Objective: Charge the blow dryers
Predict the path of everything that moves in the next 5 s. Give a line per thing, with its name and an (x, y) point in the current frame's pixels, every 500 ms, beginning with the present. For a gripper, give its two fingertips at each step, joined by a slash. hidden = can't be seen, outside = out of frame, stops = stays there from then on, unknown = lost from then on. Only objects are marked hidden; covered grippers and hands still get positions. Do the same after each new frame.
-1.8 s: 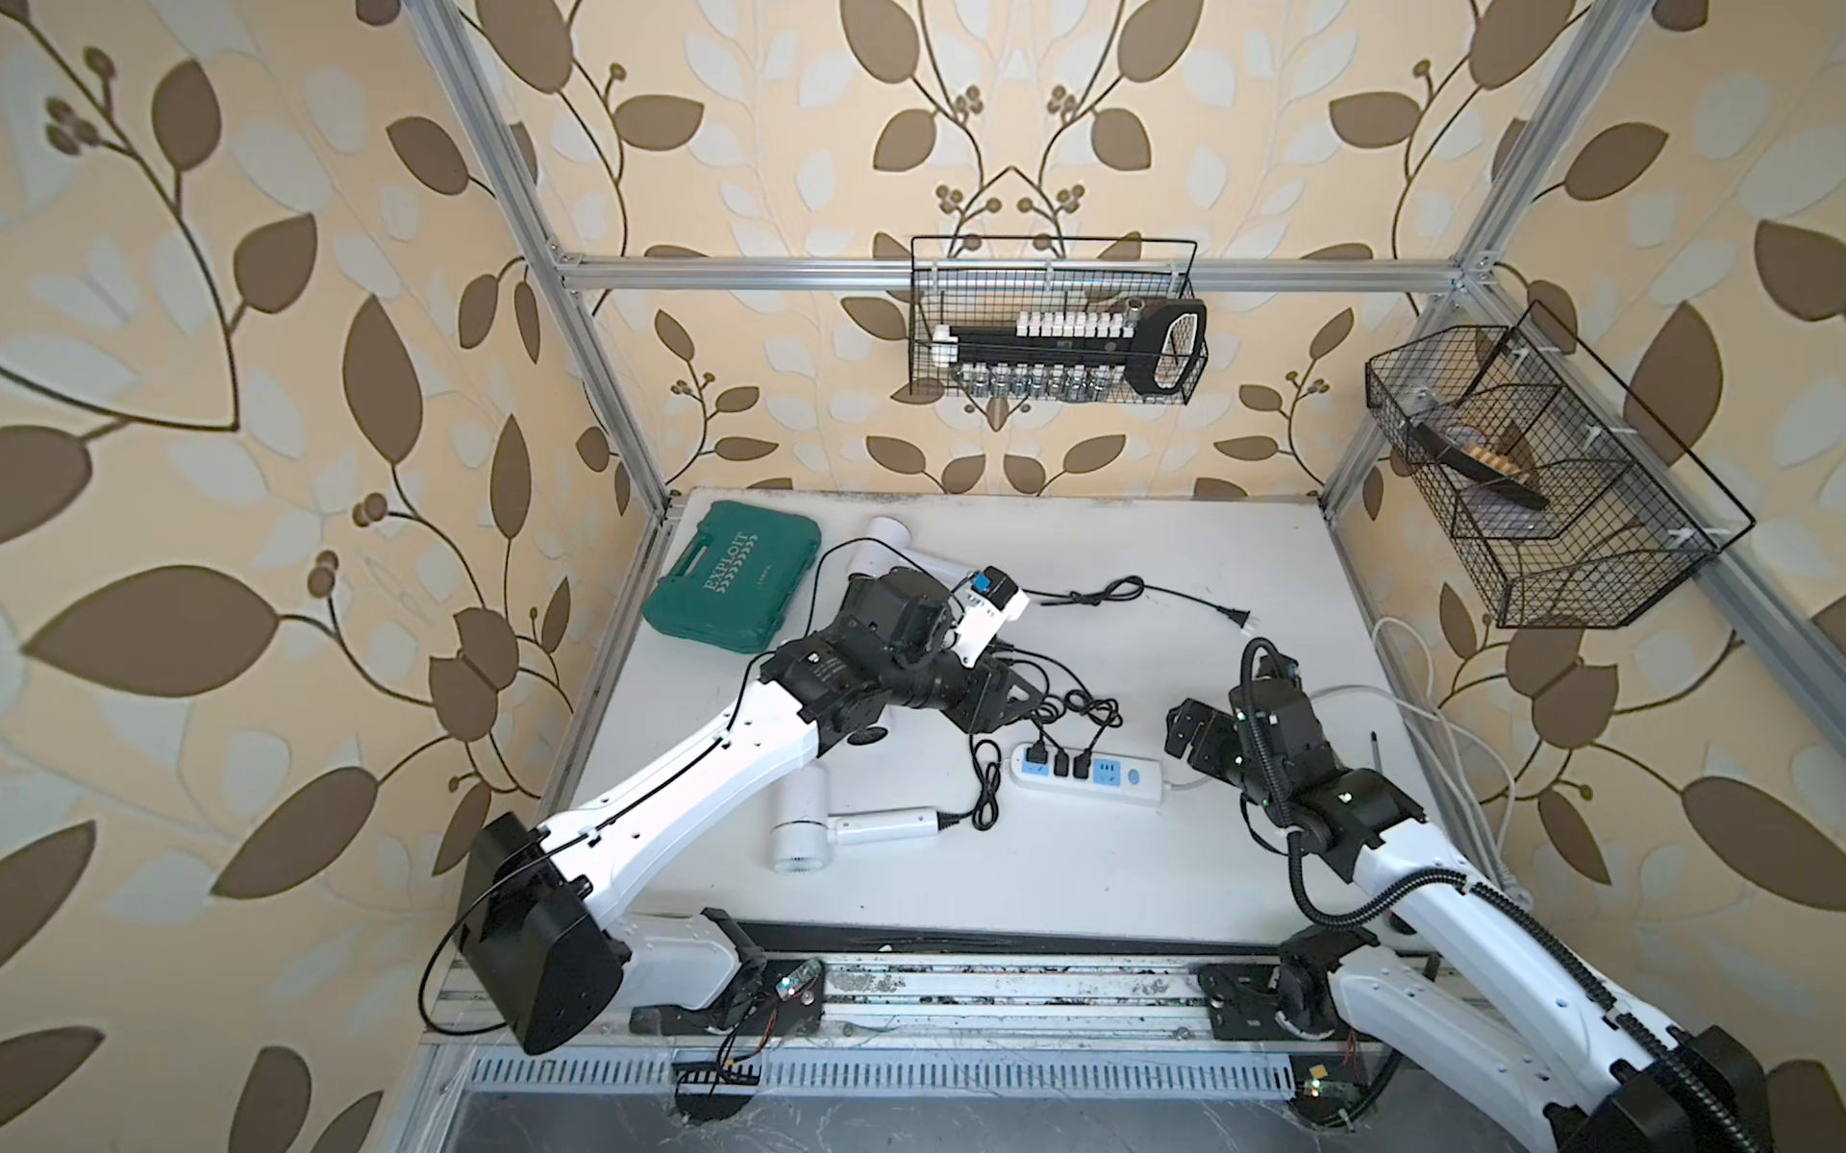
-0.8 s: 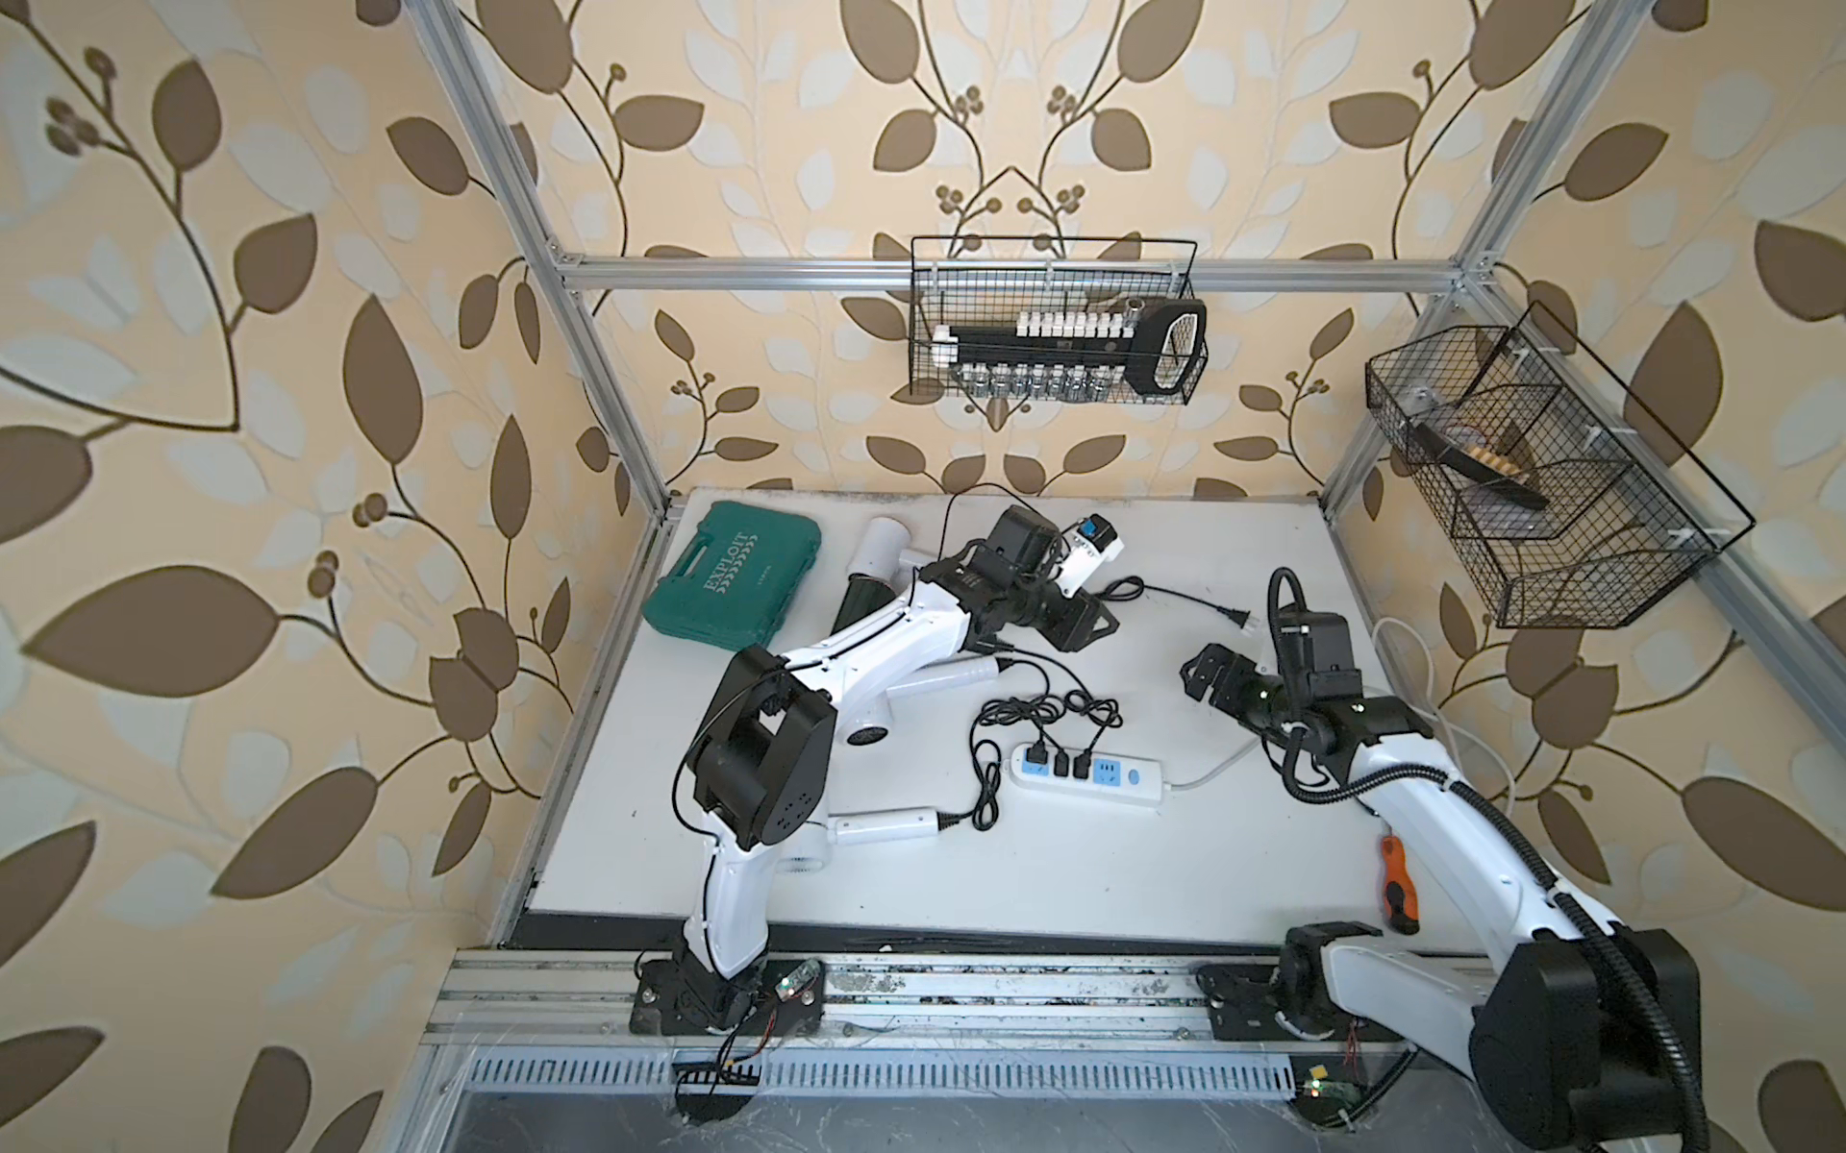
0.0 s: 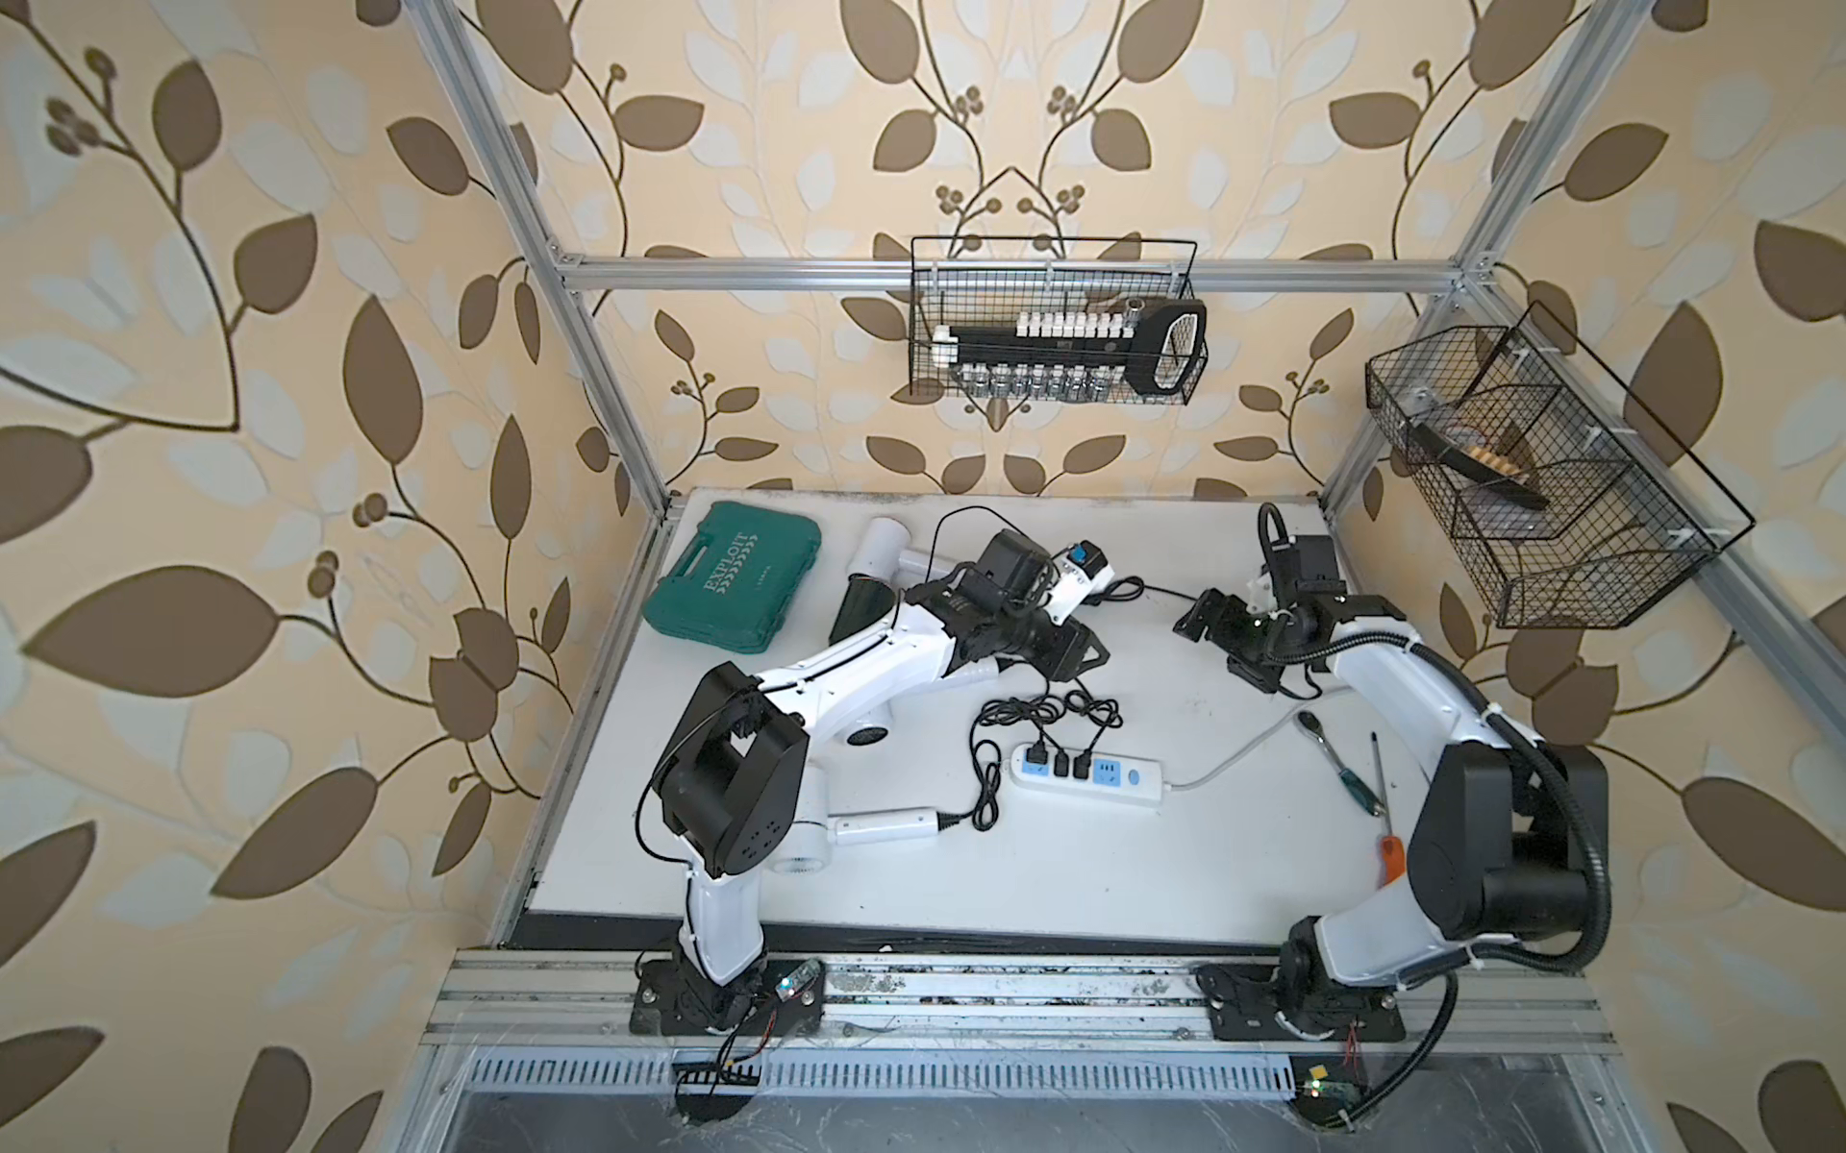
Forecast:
black power plug: hidden (1234, 614) (1234, 614) (1232, 619) (1224, 647) (1200, 676) stops
robot's right gripper: (1177, 626)/(1227, 663) (1214, 595)/(1266, 634) (1214, 567)/(1268, 595) (1191, 576)/(1241, 604) (1168, 601)/(1217, 629) (1144, 635)/(1194, 660) (1157, 597)/(1210, 618) (1147, 661)/(1200, 679) (1138, 656)/(1195, 669) (1168, 668)/(1225, 676) (1187, 684)/(1199, 686)

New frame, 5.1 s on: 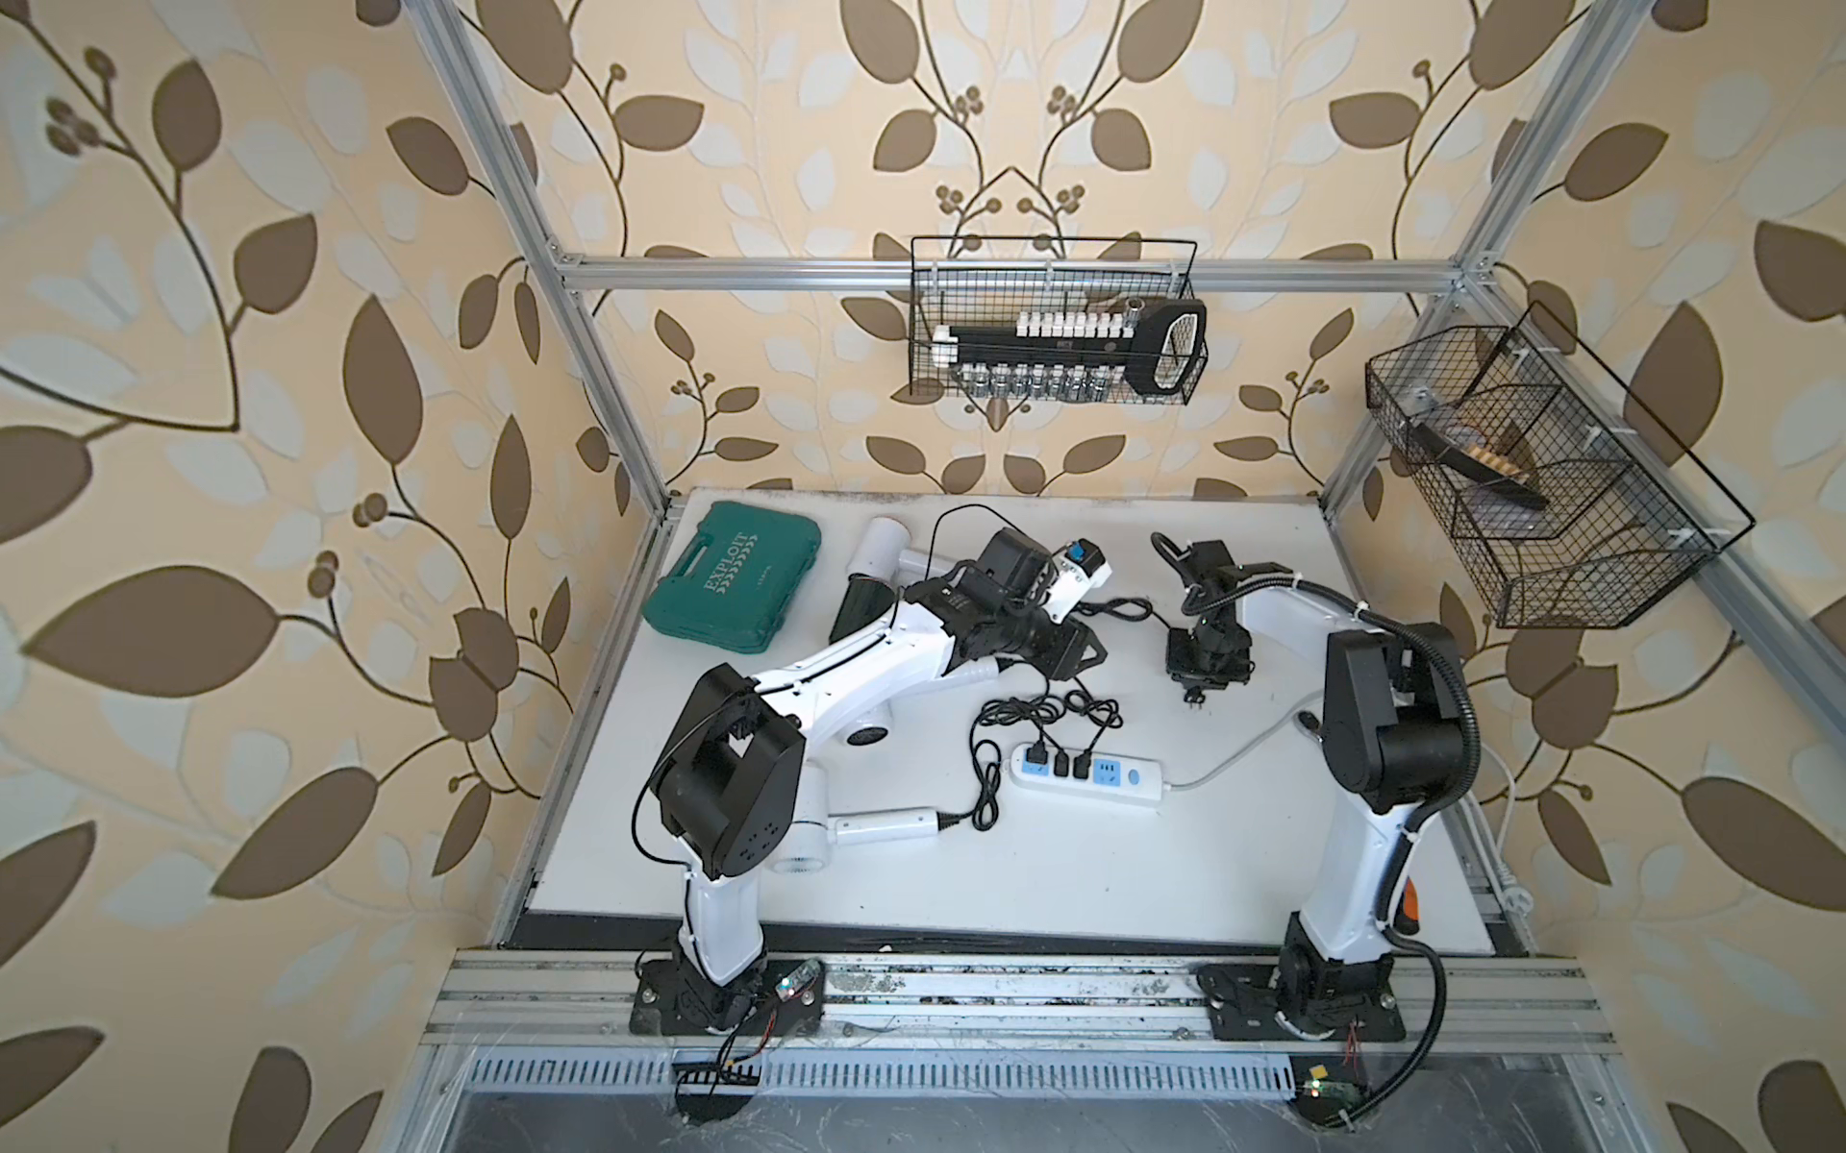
black power plug: (1194, 689) (1186, 677) (1151, 695) (1144, 688) (1140, 687) (1144, 691) (1148, 694) (1125, 688) (1097, 680) stops
robot's left gripper: (1082, 640)/(1104, 657) (1090, 640)/(1115, 657) (1124, 646)/(1149, 642) (1128, 650)/(1148, 630) (1131, 662)/(1149, 637) (1138, 647)/(1153, 624) (1134, 626)/(1135, 624) (1136, 605)/(1137, 603) stops
robot's right gripper: (1188, 684)/(1199, 685) (1177, 670)/(1186, 672) (1143, 683)/(1150, 685) (1136, 675)/(1143, 676) (1131, 670)/(1137, 672) (1123, 667)/(1128, 669) (1142, 685)/(1149, 686) (1146, 693)/(1173, 696) (1116, 663)/(1148, 660) (1080, 663)/(1109, 664) (1082, 677)/(1105, 678)

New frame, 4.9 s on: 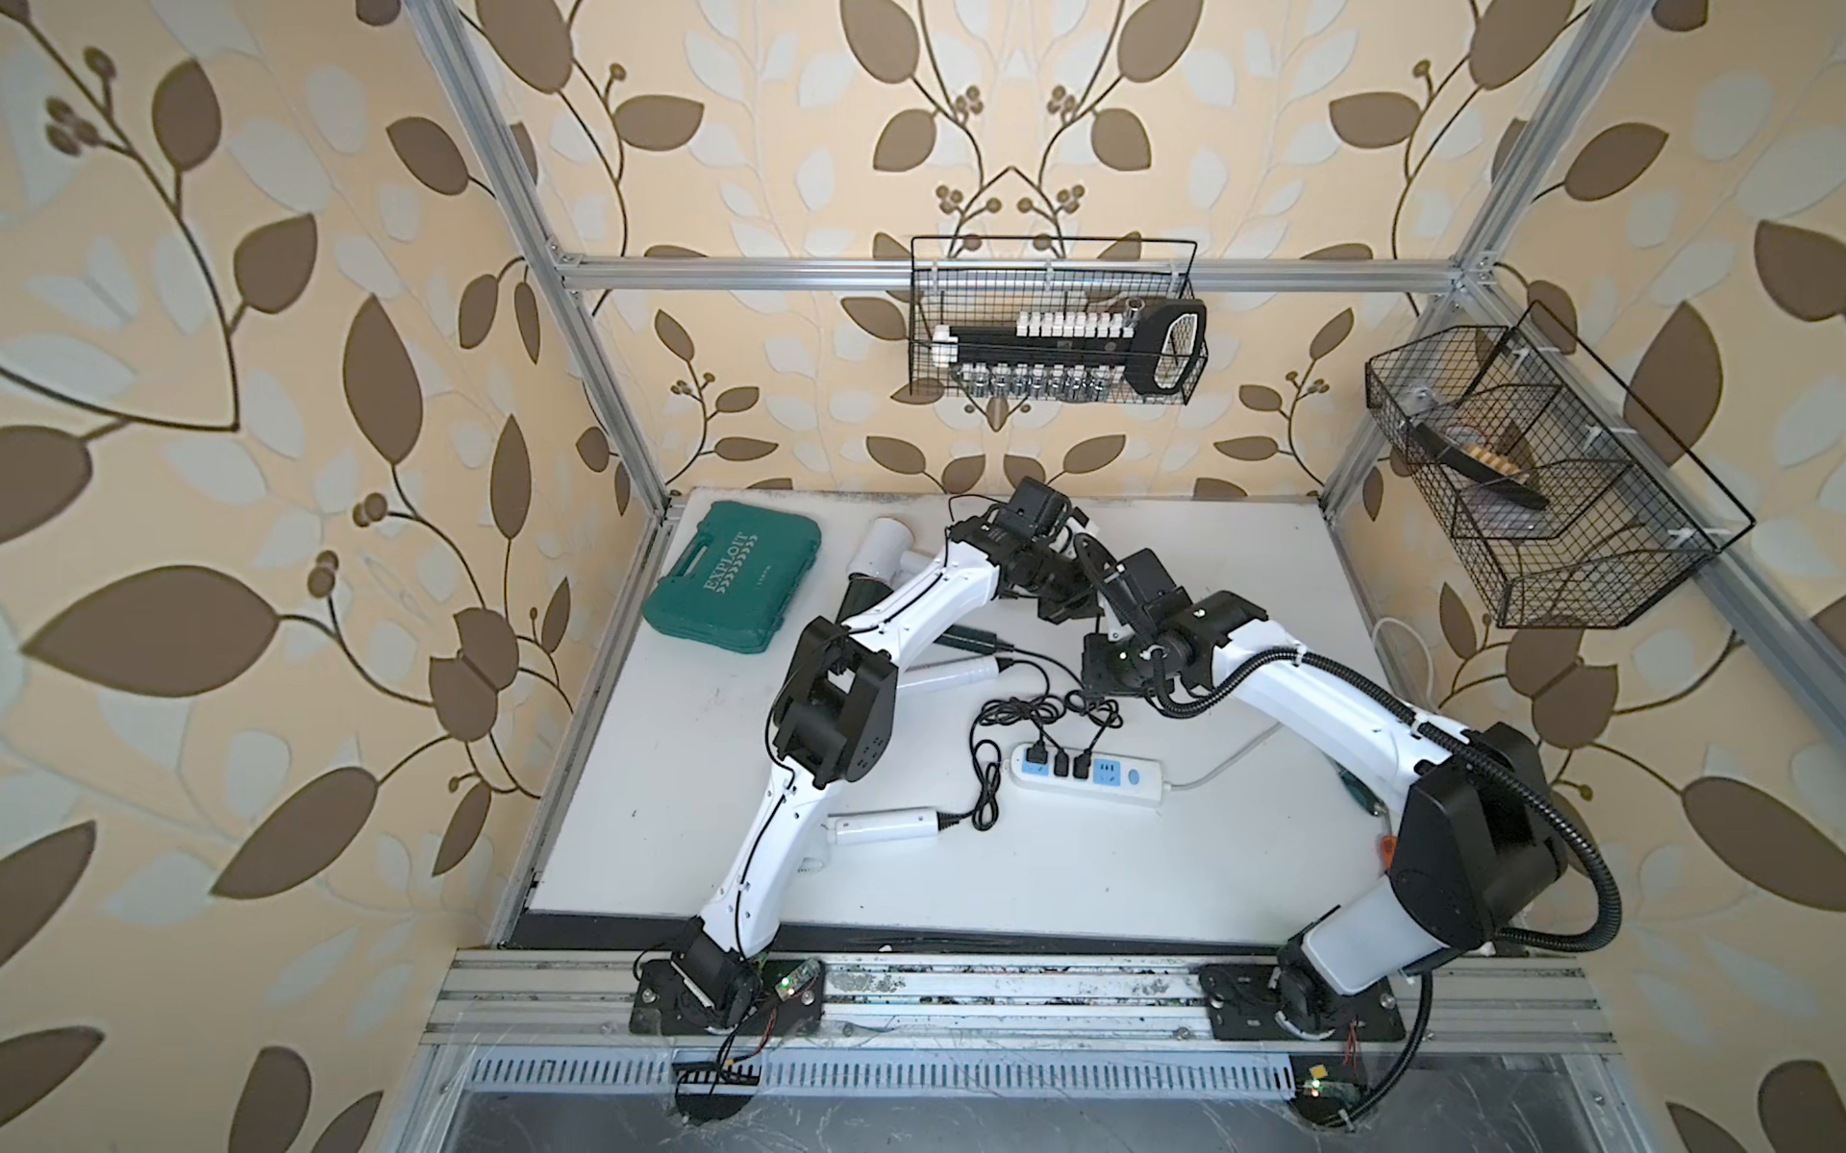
black power plug: (1093, 677) (1090, 677) (1090, 677) (1089, 679) (1094, 679) (1154, 663) (1154, 724) (1131, 748) (1116, 755) stops
robot's left gripper: (1124, 608)/(1126, 607) (1123, 607)/(1126, 606) (1124, 608)/(1126, 607) (1123, 607)/(1126, 606) (1124, 607)/(1126, 606) (1079, 593)/(1097, 582) (1020, 667)/(1038, 659) (990, 714)/(1008, 711) stops
robot's right gripper: (1083, 676)/(1107, 677) (1084, 666)/(1104, 668) (1084, 667)/(1102, 668) (1085, 669)/(1101, 671) (1090, 670)/(1097, 671) (1152, 648)/(1158, 650) (1160, 707)/(1165, 709) (1123, 729)/(1129, 730) stops

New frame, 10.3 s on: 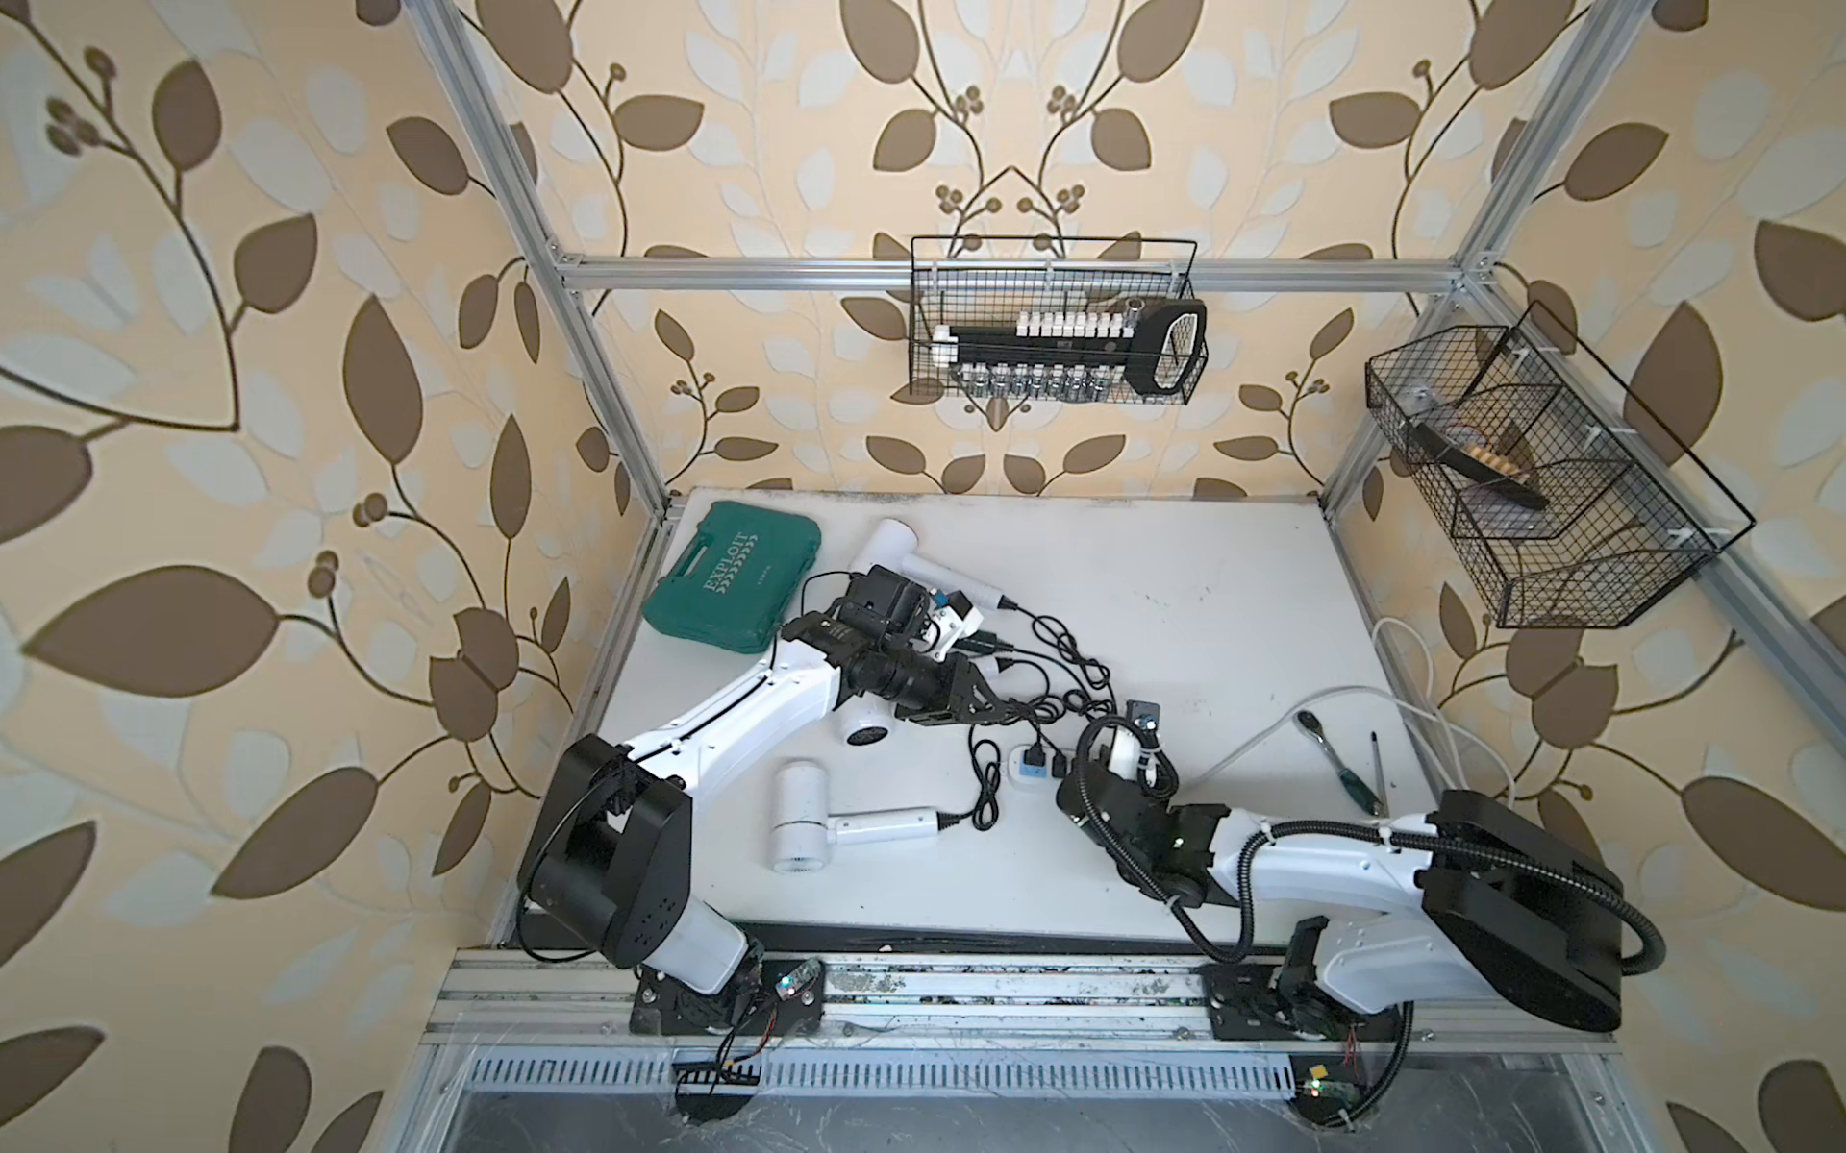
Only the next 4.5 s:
robot's left gripper: (987, 714)/(1002, 712) (987, 714)/(1002, 712) (985, 713)/(1001, 711) (980, 712)/(998, 709) (962, 692)/(984, 689) (891, 632)/(931, 632) (778, 620)/(857, 622) (755, 657)/(829, 662) (747, 678)/(816, 680) (768, 670)/(832, 675)
robot's right gripper: (1104, 751)/(1110, 752) (1103, 751)/(1109, 753) (1101, 753)/(1107, 754) (1084, 761)/(1127, 765) (1097, 750)/(1175, 745) (1190, 697)/(1272, 710) (1226, 671)/(1309, 678) (1214, 669)/(1289, 677) (1210, 670)/(1282, 678) (1200, 648)/(1270, 652)

